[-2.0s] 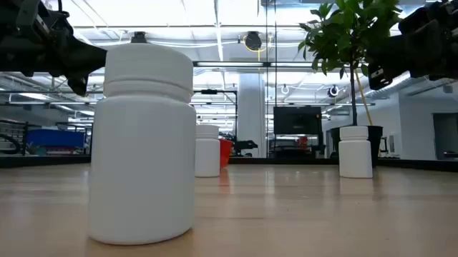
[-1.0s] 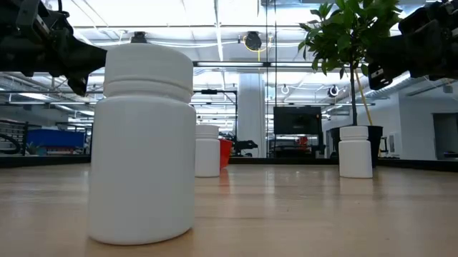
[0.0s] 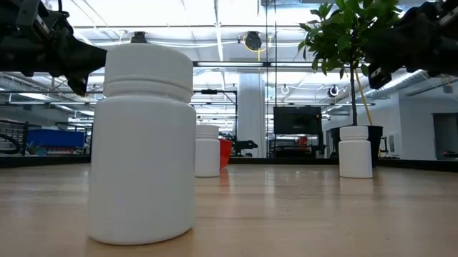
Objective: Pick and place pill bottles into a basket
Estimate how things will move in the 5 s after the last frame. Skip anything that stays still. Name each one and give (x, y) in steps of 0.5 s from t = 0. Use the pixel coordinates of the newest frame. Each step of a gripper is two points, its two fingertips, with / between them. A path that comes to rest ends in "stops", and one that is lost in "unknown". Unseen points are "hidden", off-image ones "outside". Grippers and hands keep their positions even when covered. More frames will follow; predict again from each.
white pill bottle: (356, 152) (356, 152) (356, 152) (356, 152) (356, 152) (349, 148) (338, 142) (327, 136) (295, 124) (258, 111) (220, 97)
robot's right gripper: (369, 61)/(361, 68) (380, 21)/(369, 33) (353, 45)/(335, 67) (347, 112)/(339, 119) (350, 139)/(342, 140) (351, 148)/(344, 148) (349, 148)/(345, 148) (330, 134)/(326, 136) (282, 79)/(282, 83) (244, 99)/(247, 101) (223, 93)/(227, 95)

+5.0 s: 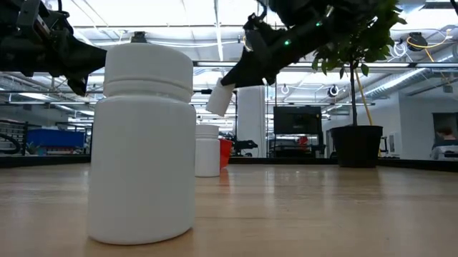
white pill bottle: (220, 97) (216, 119) (212, 140) (212, 151) stops
robot's right gripper: (223, 93)/(227, 95) (213, 127)/(217, 128) (212, 132)/(216, 134) (210, 143)/(214, 143) (210, 144)/(214, 145) (206, 132)/(212, 131) (207, 105)/(204, 109) (211, 121)/(208, 121) (206, 116)/(206, 125) (201, 129)/(205, 138) (201, 141)/(204, 148)

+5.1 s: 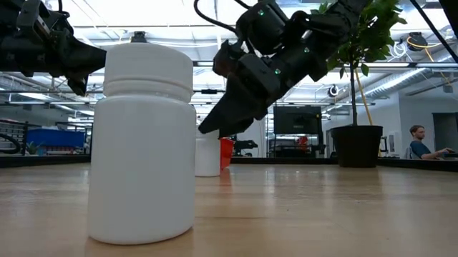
white pill bottle: (205, 151) (205, 151) (205, 149) (198, 139) (202, 101) (213, 117) (218, 125) (217, 126) (216, 135) stops
robot's right gripper: (199, 144)/(201, 151) (199, 145)/(202, 150) (200, 146)/(201, 149) (192, 133)/(194, 136) (201, 97)/(206, 99) (211, 113)/(216, 114) (214, 119)/(219, 121) (215, 123)/(219, 125) (214, 132)/(218, 134) (213, 132)/(217, 133) (213, 137)/(217, 138)

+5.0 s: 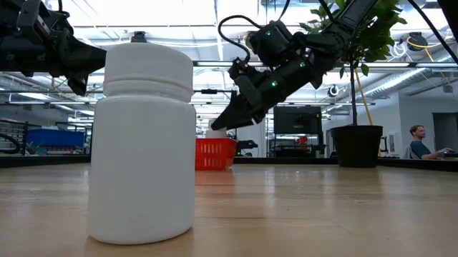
white pill bottle: (216, 138) (215, 150) stops
robot's right gripper: (213, 137)/(217, 138) (210, 146)/(215, 147) (207, 139)/(213, 139) (251, 95)/(246, 103) (436, 36)/(382, 68) outside outside outside outside outside outside

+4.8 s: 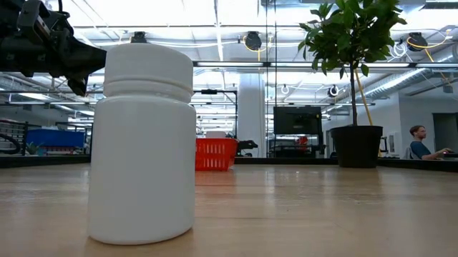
white pill bottle: hidden hidden hidden hidden hidden (366, 71) (295, 61) (243, 37) (213, 39) (202, 81) (195, 121)
robot's right gripper: outside outside outside outside outside (400, 76)/(375, 87) (287, 62)/(277, 71) (239, 25)/(233, 33) (219, 27)/(219, 32) (192, 67)/(193, 70) (197, 123)/(197, 123)

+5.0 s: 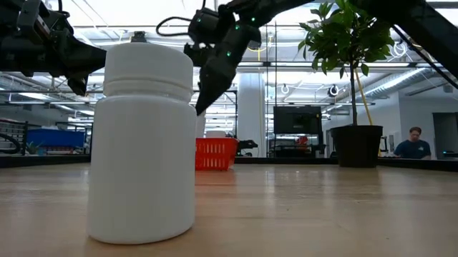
white pill bottle: (195, 121) (190, 127) (188, 146) hidden hidden hidden hidden hidden hidden hidden hidden
robot's right gripper: (197, 123)/(197, 123) (191, 127)/(191, 129) (195, 144)/(194, 145) (190, 145)/(189, 146) (187, 135)/(185, 136) (194, 81)/(192, 84) (265, 12)/(264, 12) (343, 8)/(343, 8) (377, 5)/(377, 5) (389, 3)/(389, 3) (389, 0)/(389, 0)

